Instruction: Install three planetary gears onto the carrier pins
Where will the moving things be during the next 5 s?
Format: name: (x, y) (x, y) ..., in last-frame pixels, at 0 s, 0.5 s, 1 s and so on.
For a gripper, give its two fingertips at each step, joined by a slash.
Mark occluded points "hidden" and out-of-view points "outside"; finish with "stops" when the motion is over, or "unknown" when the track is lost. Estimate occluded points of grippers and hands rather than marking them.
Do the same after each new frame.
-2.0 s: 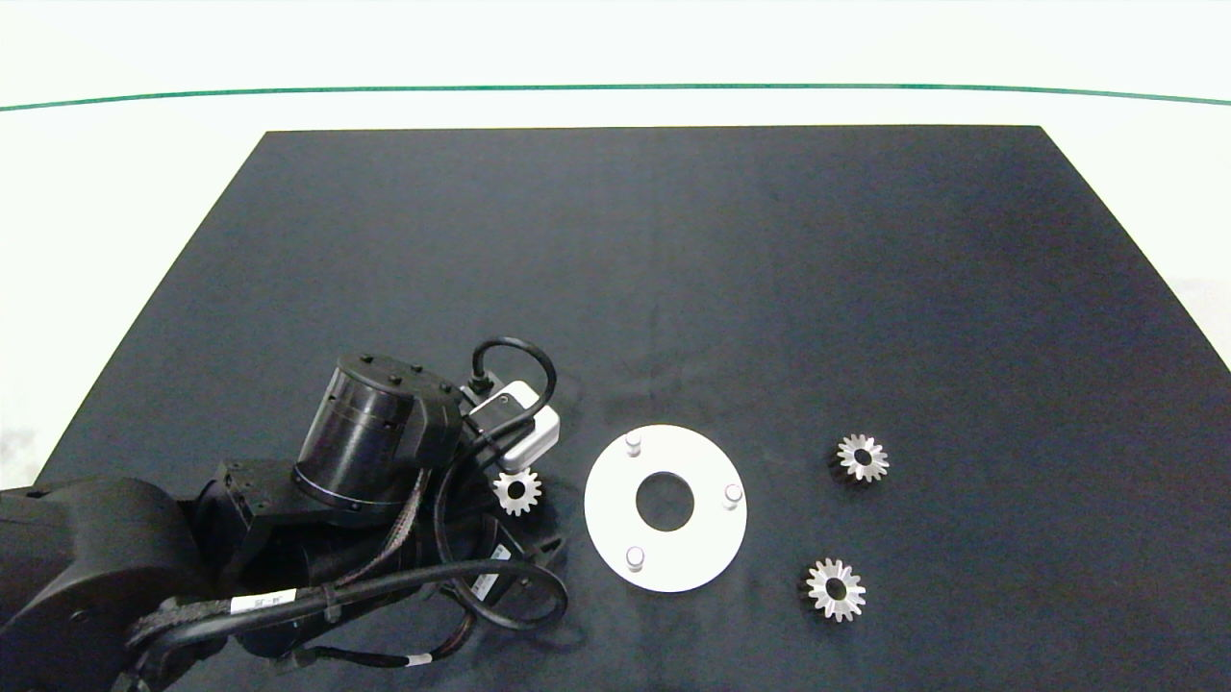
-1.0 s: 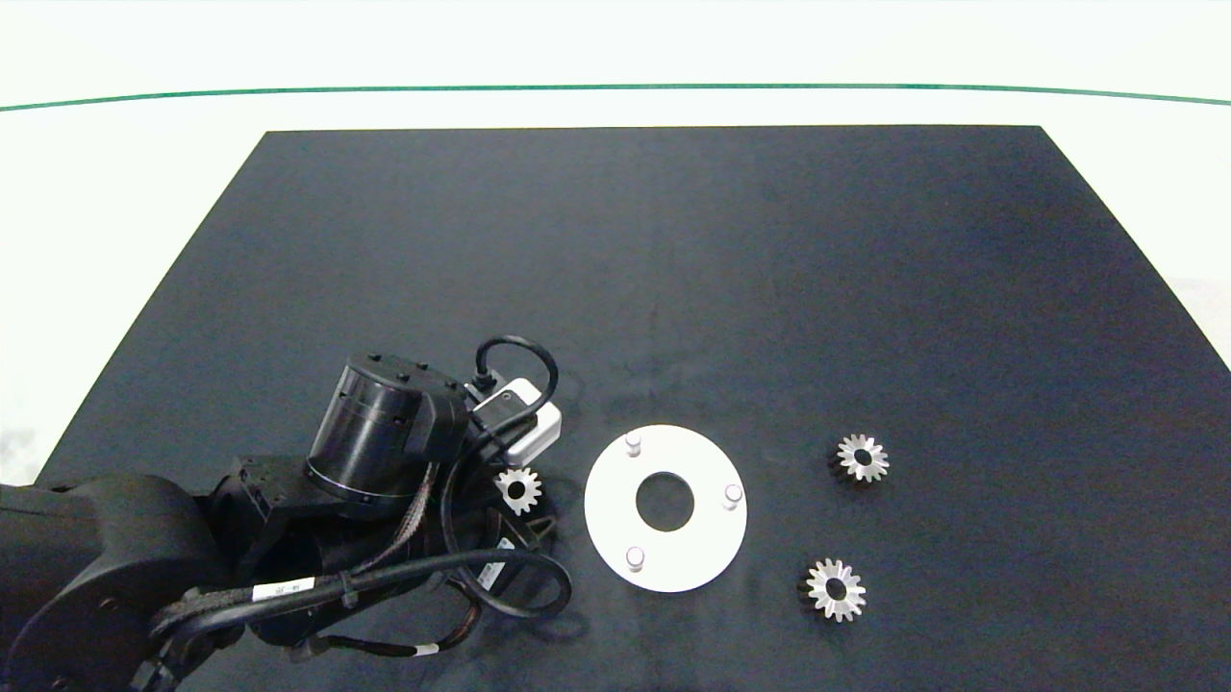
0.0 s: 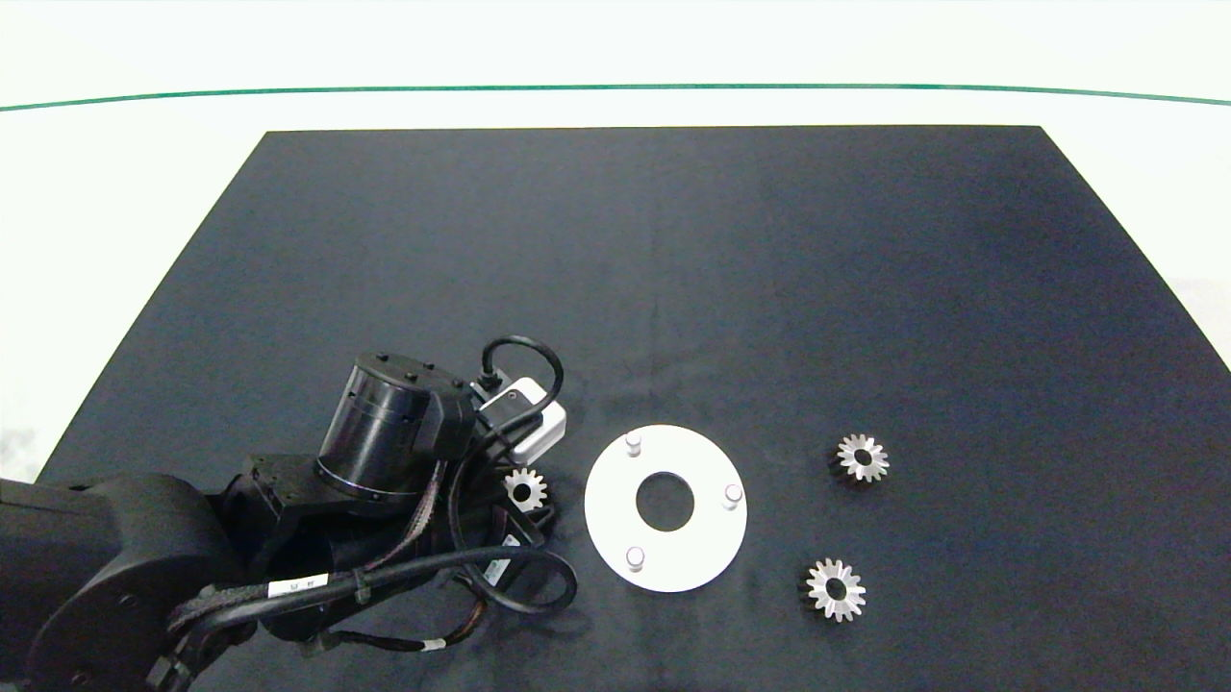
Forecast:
small silver gear: (523, 490) (523, 490) (514, 490) (497, 490) (499, 494) (553, 523) (610, 555) (624, 550) (636, 555) (642, 563) (642, 565)
robot's left gripper: (522, 485)/(540, 506) (526, 492)/(534, 501) (523, 493)/(523, 493) (503, 498)/(503, 498) (506, 492)/(506, 492) (557, 521)/(557, 521) (614, 555)/(614, 555) (629, 542)/(629, 542) (636, 542)/(636, 542) (639, 552)/(639, 552) (637, 556)/(637, 556)

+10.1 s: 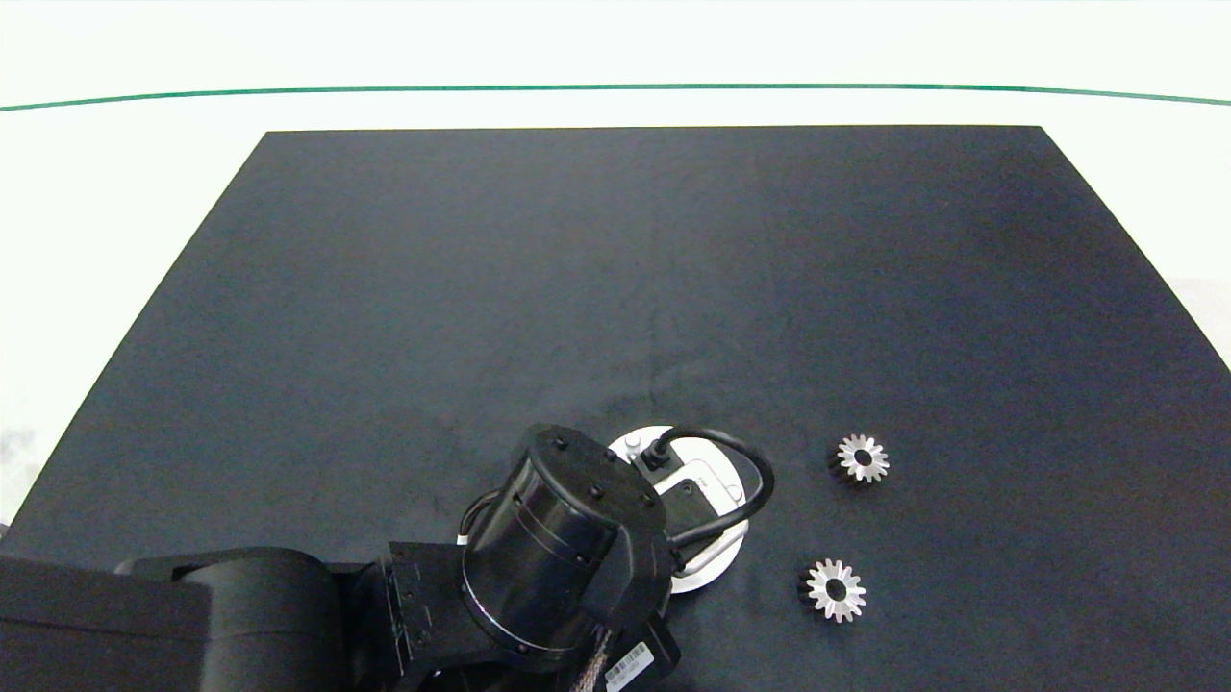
robot's left gripper: (649, 558)/(649, 558) (642, 565)/(642, 565) (613, 502)/(685, 625) (599, 489)/(676, 613) (342, 369)/(449, 450) (111, 358)/(268, 429) outside/(181, 441) outside/(150, 447) outside/(137, 467) outside/(121, 483) outside/(115, 484)
robot's right gripper: outside outside outside outside outside (1093, 684)/(1171, 574) outside/(998, 569) (860, 674)/(923, 559) (820, 657)/(884, 550) (798, 638)/(858, 543) (801, 628)/(852, 549)

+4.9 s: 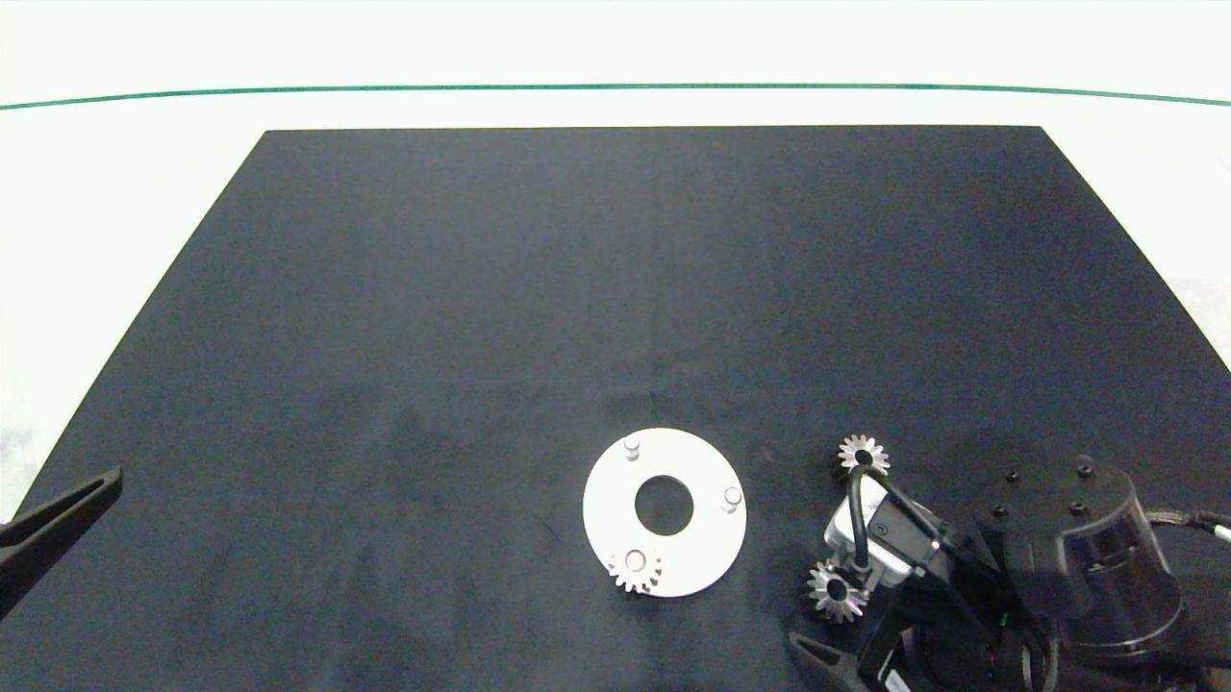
small silver gear: (833, 590) (833, 590) (833, 590) (833, 590) (833, 590) (835, 588) (839, 574) (840, 534) (813, 498) (777, 499) (756, 496)
robot's right gripper: (800, 629)/(852, 548) (808, 619)/(850, 554) (811, 608)/(843, 560) (814, 602)/(836, 569) (821, 592)/(833, 575) (828, 584)/(831, 580) (834, 573)/(835, 572) (836, 527)/(837, 526) (810, 494)/(811, 493) (770, 496)/(770, 495) (753, 490)/(754, 489)

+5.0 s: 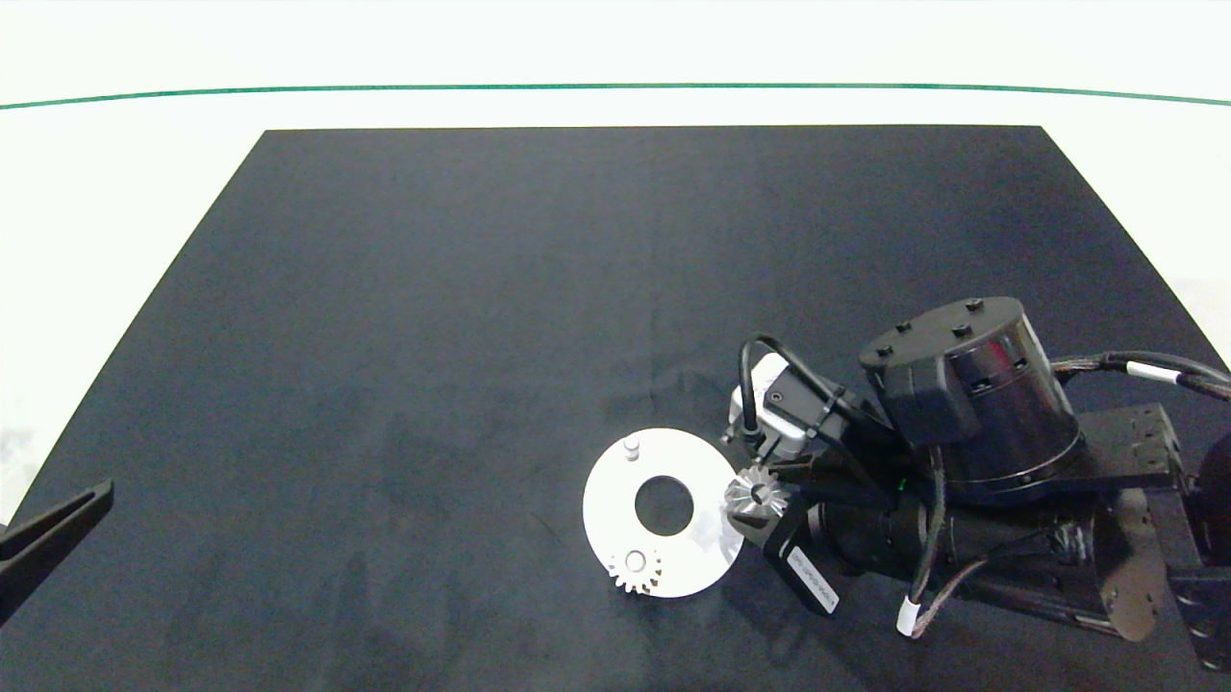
small silver gear: (756, 496) (748, 499) (744, 494) (739, 493) (734, 492) stops
robot's left gripper: outside/(106, 497) outside/(104, 497) outside/(99, 497) outside/(94, 497) outside/(86, 497) outside/(85, 497) outside/(85, 497) outside/(82, 496) outside/(72, 500) outside/(54, 504) outside/(52, 505)
robot's right gripper: (753, 490)/(754, 489) (747, 492)/(747, 491) (742, 488)/(743, 487) (735, 487)/(736, 486) (735, 485)/(736, 484) (733, 488)/(734, 487) (697, 535)/(767, 445) (708, 526)/(779, 437) (868, 501)/(956, 419) (904, 475)/(996, 414) (858, 488)/(940, 423)

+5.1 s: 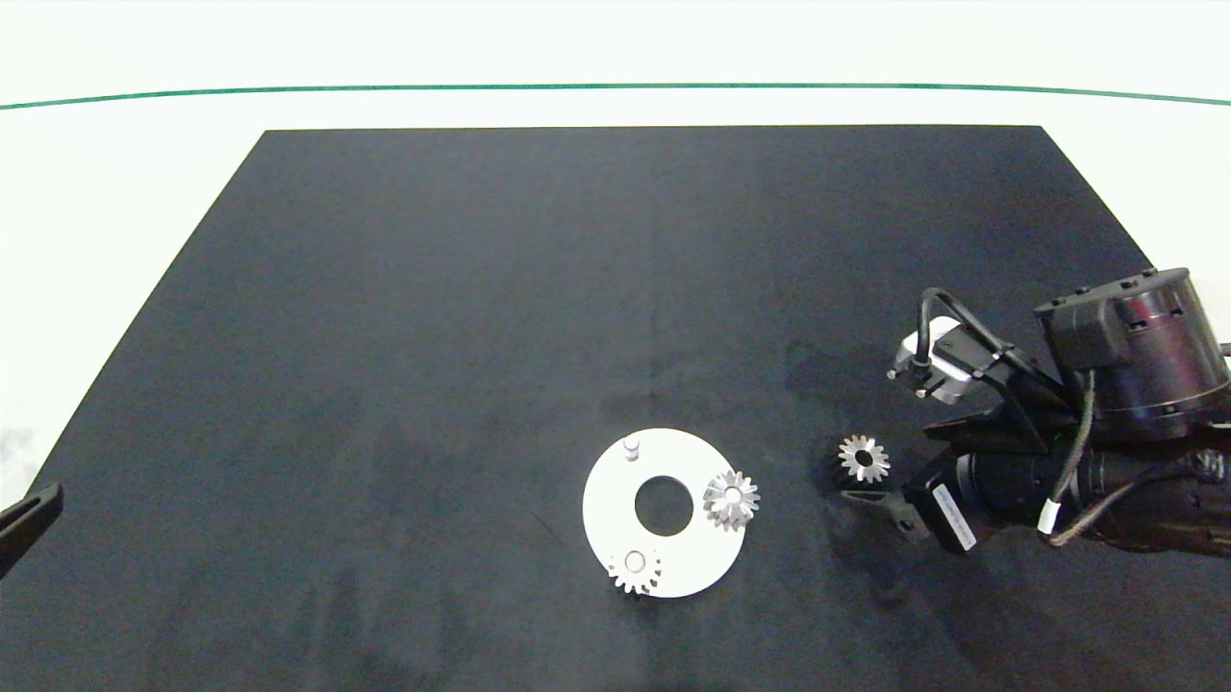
small silver gear: (862, 459) (862, 459) (862, 459) (862, 457) (862, 457) (860, 457) (859, 456) (858, 456) (856, 449) (836, 414) (767, 352)
robot's right gripper: (852, 491)/(932, 427) (827, 490)/(904, 430) (827, 486)/(891, 436) (832, 476)/(884, 436) (839, 471)/(879, 440) (842, 466)/(870, 444) (846, 461)/(863, 448) (851, 458)/(857, 453) (852, 449)/(857, 445) (835, 413)/(840, 409) (744, 355)/(749, 351)

